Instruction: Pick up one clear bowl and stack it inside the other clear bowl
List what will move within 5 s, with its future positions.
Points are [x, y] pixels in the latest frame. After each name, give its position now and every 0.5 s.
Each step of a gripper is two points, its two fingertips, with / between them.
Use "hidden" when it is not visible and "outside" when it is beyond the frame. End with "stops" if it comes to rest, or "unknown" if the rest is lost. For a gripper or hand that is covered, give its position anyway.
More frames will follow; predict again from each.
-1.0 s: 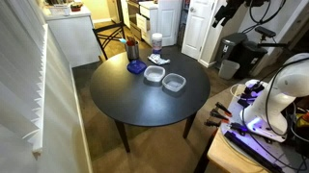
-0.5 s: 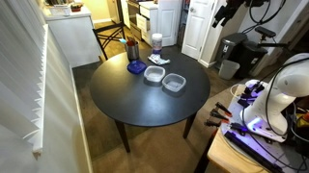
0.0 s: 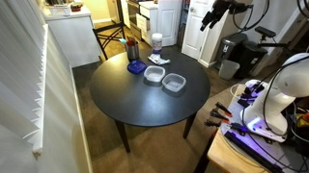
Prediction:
gripper: [210, 28]/[202, 30] [186, 42]/[178, 46] [174, 56]/[167, 61] [169, 63]/[162, 68] [167, 63]/[161, 68] [166, 68]/[159, 73] [165, 82]/[157, 88] [168, 81]/[161, 88] [171, 80]/[165, 88] [170, 80]/[165, 87] [166, 83]/[164, 86]

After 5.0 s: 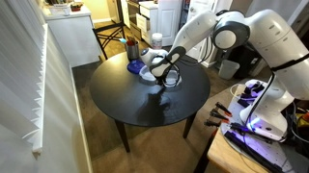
clear plastic bowl: [170, 79] [164, 80] [164, 82] [164, 79] [162, 67] [158, 55] [150, 54] [144, 67] [143, 72] stops
clear plastic bowl: [150, 73] [143, 73] stops
gripper: [166, 83]/[164, 86] [164, 86]/[163, 86] [164, 88]/[164, 89] [167, 88]/[167, 88] [165, 74]/[165, 75] [159, 62]/[159, 62] [151, 61]/[151, 62] [146, 71]/[146, 71] [145, 74]/[145, 74] [146, 73]/[145, 76] [144, 73]/[142, 80]

